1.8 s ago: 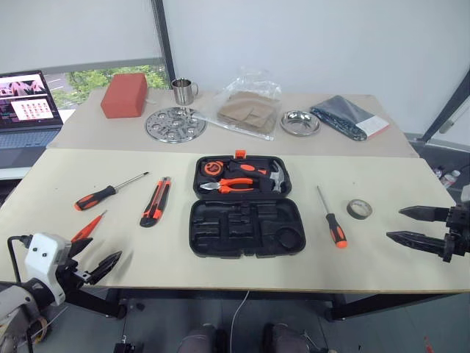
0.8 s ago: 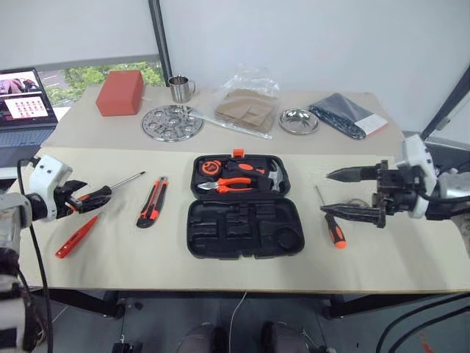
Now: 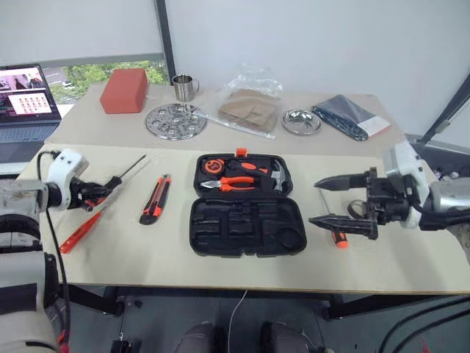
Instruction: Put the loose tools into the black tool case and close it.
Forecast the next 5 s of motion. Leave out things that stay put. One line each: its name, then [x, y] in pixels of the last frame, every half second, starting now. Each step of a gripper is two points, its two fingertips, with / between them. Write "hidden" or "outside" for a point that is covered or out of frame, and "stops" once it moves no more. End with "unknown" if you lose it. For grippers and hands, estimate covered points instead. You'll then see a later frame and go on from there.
black and orange Phillips screwdriver: [110, 185] [188, 199] [231, 206] [234, 206] [234, 207] [235, 207] [237, 207] [237, 208] [232, 208] [229, 208] [225, 208]
black and orange flathead screwdriver: [334, 223] [333, 222] [333, 222] [335, 223] [335, 223] [336, 223] [339, 224] [340, 225] [334, 223] [331, 221] [317, 187]
red voltage tester pen: [82, 231] [81, 231] [82, 230] [85, 229] [86, 229] [89, 228] [93, 226] [92, 228] [86, 231] [83, 233] [76, 237]
left gripper: [107, 188]/[112, 192] [180, 198]/[182, 204] [221, 204]/[220, 211] [227, 204]/[226, 210] [233, 205]/[230, 210] [234, 203]/[231, 207] [236, 202]/[234, 206] [226, 185]/[225, 203] [217, 191]/[216, 223] [218, 206]/[215, 240] [199, 209]/[201, 240]
right gripper: [314, 185]/[308, 220] [323, 197]/[313, 230] [328, 204]/[315, 235] [329, 203]/[315, 234] [331, 204]/[317, 234] [333, 204]/[317, 233] [331, 204]/[316, 232] [375, 226]/[351, 244] [394, 239]/[364, 250] [358, 233]/[336, 238] [334, 196]/[321, 203]

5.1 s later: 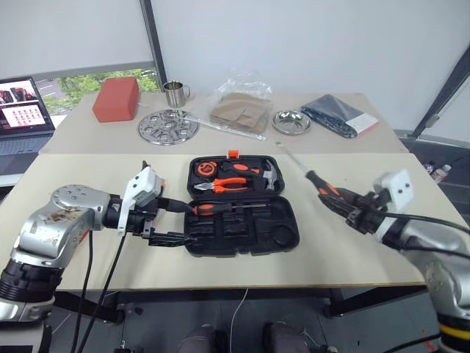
black and orange flathead screwdriver: [314, 179] [266, 217] [265, 216] [263, 216] [261, 215] [262, 215] [263, 214] [259, 214] [259, 215] [261, 215] [263, 215]
red voltage tester pen: [75, 238] [77, 236] [76, 237] [74, 238] [74, 238] [79, 234] [83, 231] [77, 236] [121, 199] [193, 208] [223, 220]
left gripper: [194, 210]/[197, 240] [192, 208]/[195, 239] [194, 207]/[197, 238] [195, 205]/[198, 237] [173, 211]/[182, 239] [117, 228]/[136, 248] [60, 244]/[90, 257] [69, 232]/[85, 241] [125, 191]/[130, 198] [196, 202]/[196, 210] [224, 215]/[222, 222]
right gripper: [330, 188]/[319, 195] [280, 209]/[280, 222] [268, 197]/[265, 213] [255, 203]/[254, 212] [248, 206]/[248, 215] [248, 196]/[247, 216] [249, 187]/[247, 218] [254, 190]/[250, 222] [272, 199]/[267, 231] [285, 206]/[275, 237] [289, 209]/[276, 238]

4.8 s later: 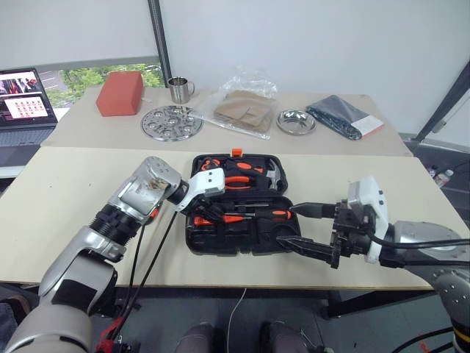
orange and black utility knife: [153, 201] [154, 200] [156, 200] [156, 201] [158, 201] [157, 201] [171, 197] [206, 214] [221, 228] [236, 241] [236, 240]
left gripper: [224, 215]/[222, 222] [225, 216]/[222, 221] [225, 217]/[223, 221] [209, 216]/[210, 220] [173, 209]/[182, 213] [145, 203]/[163, 208] [162, 196]/[174, 206] [195, 207]/[191, 223] [213, 218]/[209, 239] [232, 229]/[226, 255] [227, 232]/[224, 243]
right gripper: [289, 209]/[276, 238] [290, 210]/[276, 238] [290, 211]/[276, 238] [286, 210]/[272, 236] [274, 207]/[264, 235] [265, 205]/[257, 235] [274, 216]/[266, 247] [289, 229]/[278, 260] [290, 229]/[278, 260] [292, 229]/[278, 260] [294, 228]/[280, 258]

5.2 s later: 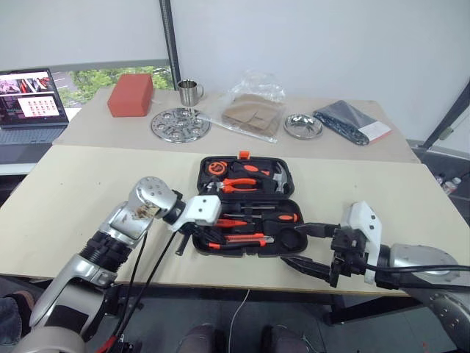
black and orange Phillips screwdriver: [234, 207] [236, 206] [233, 207] [230, 208] [230, 208] [232, 207] [232, 207] [230, 208] [229, 213] [229, 219] [228, 226]
black and orange flathead screwdriver: [268, 217] [271, 215] [267, 215] [265, 215] [265, 215] [266, 215] [266, 216] [265, 216] [265, 221] [266, 228] [267, 236]
red voltage tester pen: [225, 222] [228, 220] [224, 221] [222, 223] [222, 223] [223, 222] [223, 222] [222, 223] [220, 229] [219, 236] [218, 243]
orange and black utility knife: [236, 240] [240, 238] [237, 239] [235, 240] [235, 240] [236, 240] [236, 240] [236, 241] [235, 247] [233, 255] [232, 264]
roll of black tape: [360, 211] [362, 211] [359, 209] [358, 209] [341, 215] [305, 231] [291, 237] [290, 238] [290, 244] [291, 254] [292, 263]
black tool case: [249, 207] [252, 205] [248, 206] [246, 206] [246, 206] [247, 206] [247, 206] [246, 206] [245, 211] [245, 218] [245, 224]
left gripper: [227, 238]/[225, 243] [228, 232]/[226, 237] [227, 211]/[225, 234] [223, 204]/[220, 235] [221, 206]/[218, 239] [220, 209]/[217, 241] [213, 213]/[211, 239] [197, 219]/[195, 230] [193, 218]/[192, 223] [202, 202]/[201, 208] [211, 187]/[210, 192]
right gripper: [295, 228]/[281, 257] [316, 229]/[298, 255] [349, 216]/[327, 230] [355, 210]/[338, 217] [336, 215]/[326, 222] [299, 227]/[291, 246] [294, 224]/[287, 242] [298, 216]/[296, 225] [298, 213]/[298, 218] [291, 202]/[291, 207] [283, 191]/[283, 196]

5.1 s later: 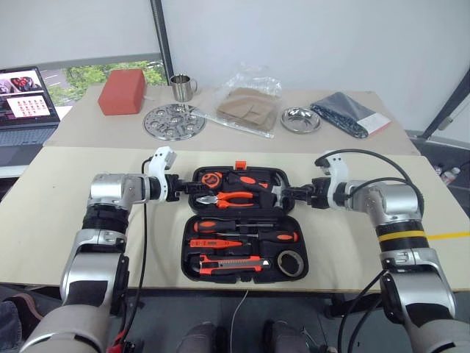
black and orange Phillips screwdriver: [228, 226] [230, 219] [236, 205] [238, 199] hidden hidden hidden hidden hidden hidden hidden
black and orange flathead screwdriver: [266, 236] [267, 227] [272, 212] [272, 207] hidden hidden hidden hidden hidden hidden hidden
red voltage tester pen: [217, 243] [221, 235] [229, 220] [230, 213] hidden hidden hidden hidden hidden hidden hidden
orange and black utility knife: [231, 264] [236, 254] [243, 236] [243, 229] hidden hidden hidden hidden hidden hidden hidden
roll of black tape: [290, 263] [291, 251] [295, 232] [295, 227] hidden hidden hidden hidden hidden hidden hidden
black tool case: [244, 224] [246, 214] [254, 193] [259, 194] [267, 212] [271, 219] [277, 223] [282, 226] [285, 227] [281, 226] [269, 216]
left gripper: [210, 187]/[209, 192] [200, 178]/[200, 183] [202, 162]/[202, 167] [197, 163]/[196, 167] [183, 172]/[183, 176] [209, 173]/[208, 177] [232, 179]/[231, 183] [256, 200]/[255, 204] [267, 218]/[266, 221] [271, 216]/[269, 220] [273, 215]/[272, 219]
right gripper: [281, 191]/[281, 196] [290, 178]/[290, 183] [300, 164]/[300, 169] [306, 188]/[306, 193] [304, 250]/[304, 253] [304, 253]/[304, 256] [313, 239]/[313, 242] [314, 242]/[314, 245] [314, 263]/[314, 266] [302, 254]/[302, 257] [300, 235]/[300, 238]

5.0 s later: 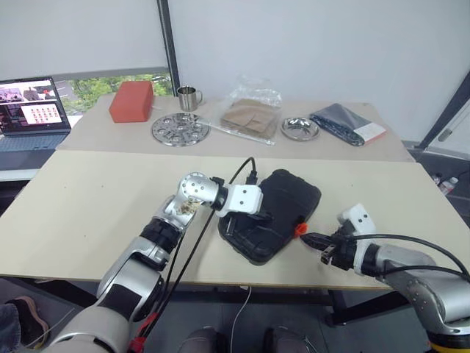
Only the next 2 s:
left gripper: [273, 215]/[272, 219] [274, 211]/[272, 215] [273, 208]/[272, 212] [267, 206]/[266, 209] [267, 208]/[266, 212]
right gripper: [300, 235]/[300, 238] [308, 238]/[308, 241] [306, 233]/[306, 235] [298, 222]/[298, 225] [291, 214]/[291, 218]

